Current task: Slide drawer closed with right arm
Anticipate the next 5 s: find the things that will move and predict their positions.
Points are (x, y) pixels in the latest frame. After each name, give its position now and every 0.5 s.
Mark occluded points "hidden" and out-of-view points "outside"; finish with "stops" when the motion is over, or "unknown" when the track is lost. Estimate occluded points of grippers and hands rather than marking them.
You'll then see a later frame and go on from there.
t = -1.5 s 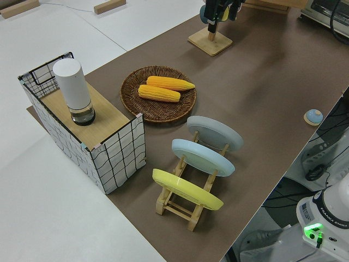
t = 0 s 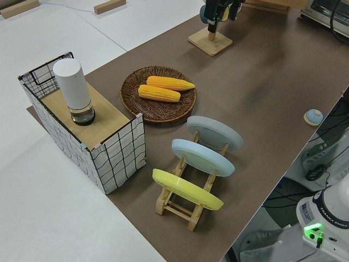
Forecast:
wooden drawer: (287, 2) (287, 2) (287, 2) (287, 2) (287, 2) (287, 2) (289, 2) (292, 1) (295, 1) (297, 1) hidden

